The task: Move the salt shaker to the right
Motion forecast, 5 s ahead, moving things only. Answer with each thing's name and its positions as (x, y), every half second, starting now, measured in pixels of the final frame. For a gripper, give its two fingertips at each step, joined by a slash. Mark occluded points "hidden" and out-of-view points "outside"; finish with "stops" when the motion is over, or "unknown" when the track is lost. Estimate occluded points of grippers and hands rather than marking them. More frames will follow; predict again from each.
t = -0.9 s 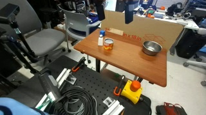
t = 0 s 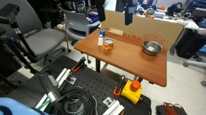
white salt shaker: (100, 41) (100, 41) (100, 41) (100, 41) (100, 41) (100, 41) (100, 41) (100, 41) (101, 32) (117, 21) (123, 36)
gripper: (129, 24)/(104, 21) (128, 24)/(110, 20) (117, 27)/(102, 24) (109, 27)/(96, 26) (107, 31)/(95, 30) (106, 34)/(95, 33) (102, 36)/(95, 36) (102, 38)/(98, 38) (102, 27)/(97, 27) (121, 16)/(117, 15) (142, 34)/(136, 33)

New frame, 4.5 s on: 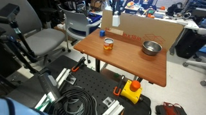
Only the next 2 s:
white salt shaker: (116, 19) (123, 35) (129, 50) (133, 60) (132, 59)
gripper: (119, 15)/(114, 15) (142, 32)/(136, 32) (140, 53)/(135, 52) (138, 56)/(133, 55) (138, 56)/(127, 54)

